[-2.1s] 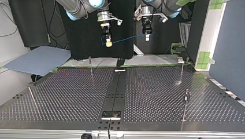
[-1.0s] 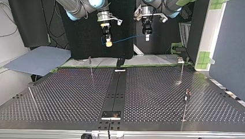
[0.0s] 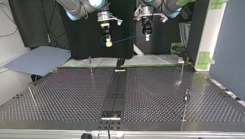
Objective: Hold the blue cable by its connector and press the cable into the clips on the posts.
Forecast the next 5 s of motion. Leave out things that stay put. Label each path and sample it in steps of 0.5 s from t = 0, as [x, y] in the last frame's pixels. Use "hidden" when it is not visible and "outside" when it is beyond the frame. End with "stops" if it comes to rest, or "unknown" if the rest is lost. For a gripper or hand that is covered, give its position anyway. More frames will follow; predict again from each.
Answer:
robot's right gripper: [110, 44] [110, 44] [110, 44] [110, 44] [110, 44] [110, 44] [110, 44] [110, 44] [110, 44] [112, 43] [114, 42]

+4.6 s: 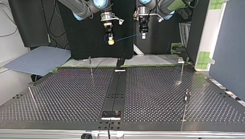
blue cable: [129, 36] [131, 41] [132, 45] [133, 51] [134, 56] [137, 57] [142, 58] [147, 60] [153, 62] [159, 72] [165, 85]
robot's left gripper: [144, 38] [146, 39] [148, 46] [152, 55] [158, 58] [164, 60] [169, 66] [176, 67] [181, 74] [190, 82] [201, 92]
robot's right gripper: [112, 42] [115, 42] [119, 46] [112, 55] [102, 68] [105, 70] [110, 73] [116, 78] [126, 82] [128, 91] [132, 93]

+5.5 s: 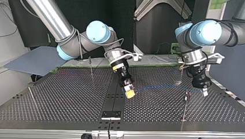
blue cable: [170, 86] [170, 86] [171, 88] [170, 94] [169, 96] [170, 96] [171, 97] [172, 98] stops
robot's left gripper: [206, 95] [204, 95] [206, 99] [209, 107] [206, 108] [204, 110] [203, 107] [199, 102] [193, 88] [197, 83] [197, 83]
robot's right gripper: [132, 93] [131, 92] [127, 93] [122, 98] [119, 103] [120, 104] stops

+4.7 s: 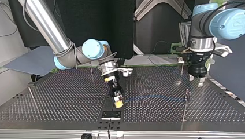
robot's left gripper: [197, 82] [194, 83] [191, 86] [191, 86] [192, 86] [191, 86] [174, 89] [170, 97] [178, 103] [176, 105] [176, 106]

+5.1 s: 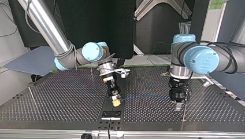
blue cable: [172, 100] [172, 100] [173, 99] [176, 96] [175, 91] [173, 88] [172, 88] [168, 88] [164, 86] [161, 81] [159, 74]
robot's left gripper: [176, 106] [177, 107] [173, 106] [161, 93] [149, 81] [138, 67] [136, 61] [133, 59] [124, 59] [118, 56] [114, 51]
robot's right gripper: [118, 102] [118, 101] [118, 99] [118, 89] [114, 83] [112, 71] [111, 59] [105, 49] [98, 48] [91, 50] [88, 50]

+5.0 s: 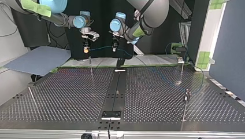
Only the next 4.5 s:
blue cable: [159, 74] [157, 62] [154, 59] [153, 58] [152, 60] [151, 62] [149, 64] stops
robot's left gripper: [114, 51] [114, 48] [110, 51] [107, 54] [106, 56] [105, 58] [105, 60] [104, 61] stops
robot's right gripper: [88, 50] [82, 51] [76, 52] [74, 54] [75, 54] [73, 55] [69, 57] [67, 59] stops

